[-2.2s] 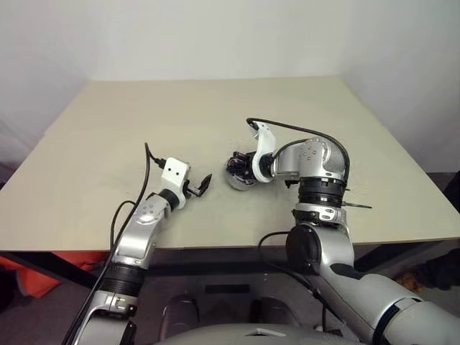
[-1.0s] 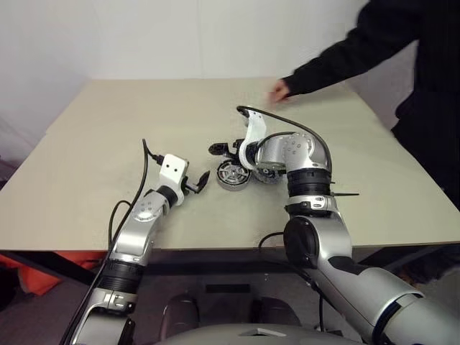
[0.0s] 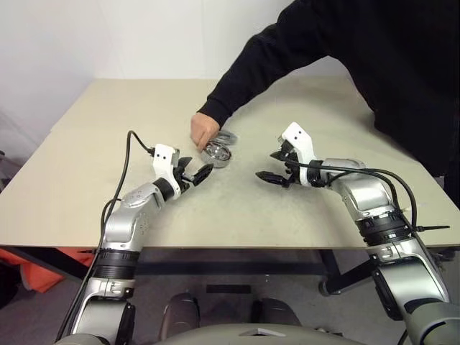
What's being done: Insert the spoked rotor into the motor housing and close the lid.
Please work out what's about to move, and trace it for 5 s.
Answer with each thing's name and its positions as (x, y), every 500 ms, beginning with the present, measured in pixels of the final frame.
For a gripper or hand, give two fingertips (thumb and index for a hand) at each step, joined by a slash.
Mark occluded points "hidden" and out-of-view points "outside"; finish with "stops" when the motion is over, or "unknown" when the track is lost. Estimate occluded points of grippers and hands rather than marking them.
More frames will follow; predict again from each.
round motor housing with spoked rotor: (216, 155) (216, 160) (217, 160) (218, 160) (221, 160) (226, 160) stops
grey round motor lid: (224, 137) (201, 142) (201, 142) (203, 142) (206, 142) (211, 142) stops
left gripper: (213, 165)/(193, 157) (211, 170)/(191, 161) (211, 151)/(190, 148) (216, 171)/(208, 150) (208, 179)/(206, 149) (210, 173)/(208, 147) (211, 175)/(210, 148) (211, 177)/(210, 149) (209, 177)/(213, 149) (212, 174)/(216, 151) (216, 174)/(219, 152)
right gripper: (255, 174)/(270, 155) (254, 171)/(269, 152) (255, 178)/(267, 157) (263, 183)/(275, 160) (265, 184)/(277, 160) (266, 183)/(282, 161) (268, 180)/(286, 159) (268, 174)/(287, 154) (269, 174)/(290, 155) (270, 176)/(293, 158) (270, 177)/(293, 159)
human hand on the right: (201, 149)/(196, 147) (277, 98)/(272, 95) (447, 147)/(441, 142) outside outside outside outside outside outside outside outside
human hand on the left: outside outside outside outside outside outside outside outside (0, 165)/(3, 170) (1, 169)/(9, 174) (2, 182)/(18, 186)

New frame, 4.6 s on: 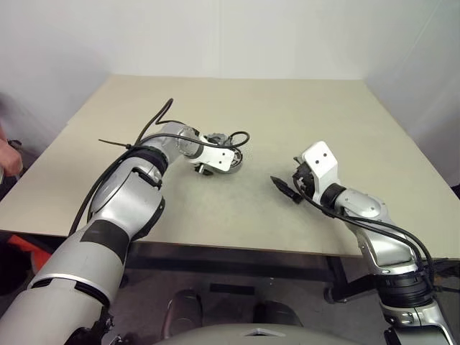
round motor housing with spoked rotor: (228, 160) (228, 160) (228, 160) (228, 160) (228, 160) (227, 160) (230, 157) (241, 162) (250, 178) (255, 183) (252, 182)
grey round motor lid: (213, 142) (213, 142) (213, 142) (213, 142) (214, 142) (220, 143) (229, 141) (249, 147) (268, 162) (280, 170) (276, 169)
left gripper: (213, 173)/(217, 151) (216, 174)/(219, 152) (217, 176)/(220, 154) (217, 177)/(221, 154) (219, 171)/(222, 156) (219, 167)/(222, 157) (223, 163)/(225, 154) (234, 168)/(235, 157) (243, 184)/(243, 170) (242, 187)/(245, 172) (247, 160)/(245, 149)
right gripper: (270, 176)/(293, 158) (270, 177)/(293, 159) (271, 176)/(295, 159) (273, 175)/(297, 158) (273, 174)/(298, 158) (273, 174)/(298, 158) (273, 173)/(297, 157) (273, 175)/(297, 159) (275, 181)/(301, 166) (277, 184)/(304, 169) (272, 183)/(286, 159)
human hand on the left: (1, 170)/(10, 175) (2, 185)/(19, 189) (5, 192)/(21, 194) (9, 197)/(23, 197) (5, 199)/(19, 200) outside outside outside outside (0, 188)/(1, 215) outside

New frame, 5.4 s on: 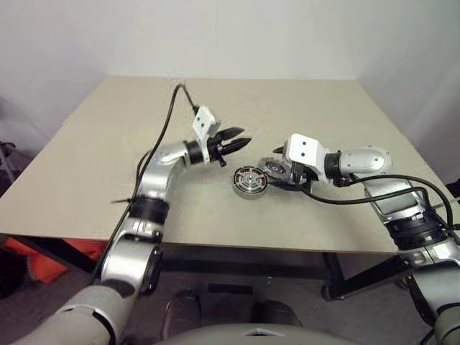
round motor housing with spoked rotor: (250, 182) (246, 182) (245, 182) (245, 182) (243, 179) (246, 173) (239, 175) (241, 169) (240, 166) (230, 172) (229, 172)
grey round motor lid: (274, 168) (269, 167) (269, 167) (269, 167) (270, 171) (281, 190) (276, 190) (279, 183) (283, 171) hidden (261, 167)
left gripper: (252, 139)/(244, 129) (226, 154)/(216, 152) (219, 160)/(209, 157) (216, 157)/(206, 155) (214, 156)/(203, 155) (213, 156)/(202, 155) (210, 158)/(199, 156) (210, 159)/(199, 157) (208, 160)/(197, 158) (206, 160)/(195, 158) (207, 157)/(197, 155)
right gripper: (267, 183)/(272, 152) (263, 193)/(264, 162) (265, 206)/(262, 172) (266, 198)/(262, 171) (264, 188)/(259, 174) (262, 186)/(258, 177) (257, 186)/(253, 179) (259, 181)/(255, 174) (254, 173)/(251, 165) (239, 167)/(238, 152) (238, 156)/(240, 139)

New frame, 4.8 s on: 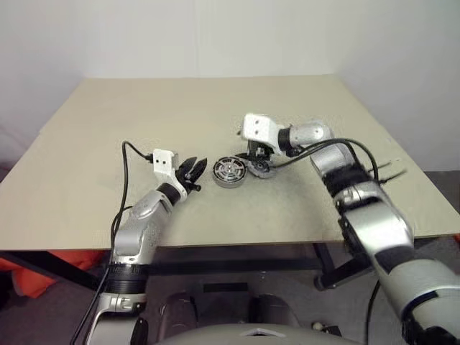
grey round motor lid: (261, 167) (261, 167) (261, 167) (260, 167) (248, 168) (236, 168) (230, 168) stops
left gripper: (207, 158)/(197, 157) (207, 155)/(198, 152) (208, 151)/(198, 148) (208, 147)/(199, 143) (205, 147)/(195, 144) (201, 148)/(191, 145) (197, 152)/(187, 148) (194, 156)/(184, 152) stops
right gripper: (235, 155)/(237, 134) (242, 158)/(245, 148) (248, 161)/(253, 161) (262, 164)/(264, 172) (245, 158)/(252, 162) (229, 152)/(240, 151) (216, 155)/(231, 148) (212, 167)/(230, 153) (215, 168)/(231, 154) (216, 169)/(231, 155) (217, 171)/(231, 157)

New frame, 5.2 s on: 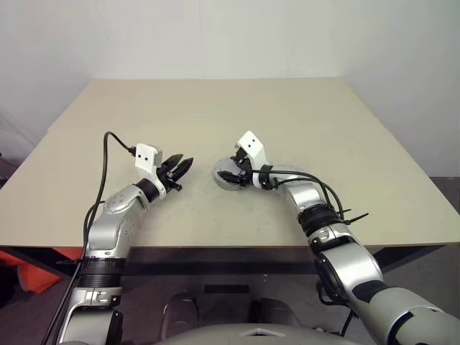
round motor housing with spoked rotor: (230, 175) (232, 175) (232, 175) (233, 175) (234, 175) (235, 175) (233, 173) (230, 171) (228, 168) (227, 165) (217, 143)
grey round motor lid: (230, 171) (232, 172) (232, 172) (233, 172) (234, 172) (235, 171) (233, 169) (230, 167) (228, 164) (227, 160) (217, 138)
left gripper: (193, 157)/(183, 154) (193, 157)/(183, 154) (220, 159)/(213, 160) (223, 165)/(216, 166) (224, 169)/(218, 170) (225, 171)/(219, 172) (223, 171)/(217, 172) (220, 172)/(215, 172) (220, 172)/(215, 172) (217, 169)/(212, 170) (186, 148)/(185, 153)
right gripper: (217, 172)/(231, 157) (219, 173)/(232, 158) (218, 173)/(231, 158) (223, 167)/(237, 153) (228, 158)/(245, 146) (246, 155)/(264, 155) (235, 157)/(249, 163) (224, 159)/(235, 172) (222, 161)/(229, 174) (222, 158)/(229, 171) (216, 136)/(219, 151)

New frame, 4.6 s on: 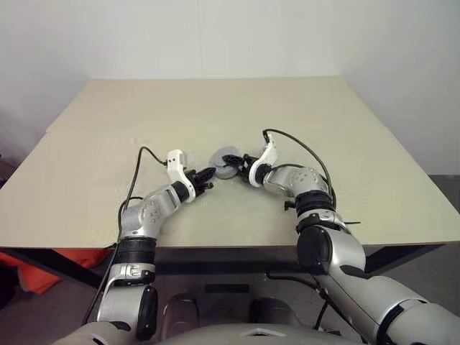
round motor housing with spoked rotor: (226, 164) (214, 137) (211, 137) (206, 142) (203, 146) (205, 147) (181, 160) (151, 170) (140, 174) (144, 172) (139, 175)
grey round motor lid: (226, 160) (214, 133) (211, 133) (206, 138) (203, 142) (205, 144) (181, 157) (151, 167) (140, 170) (144, 169) (139, 171)
left gripper: (216, 168)/(211, 170) (179, 143)/(178, 149) (185, 134)/(188, 147) (198, 128)/(199, 147) (205, 128)/(203, 147) (204, 133)/(202, 149) (175, 143)/(176, 159) (142, 150)/(145, 166) (131, 152)/(127, 162) (195, 144)/(173, 139) (222, 177)/(203, 162)
right gripper: (222, 157)/(229, 170) (214, 130)/(217, 146) (210, 129)/(214, 146) (206, 134)/(210, 150) (204, 136)/(209, 152) (206, 134)/(211, 152) (210, 133)/(218, 150) (212, 137)/(222, 152) (220, 146)/(232, 152) (235, 163)/(250, 150) (255, 160)/(272, 147)

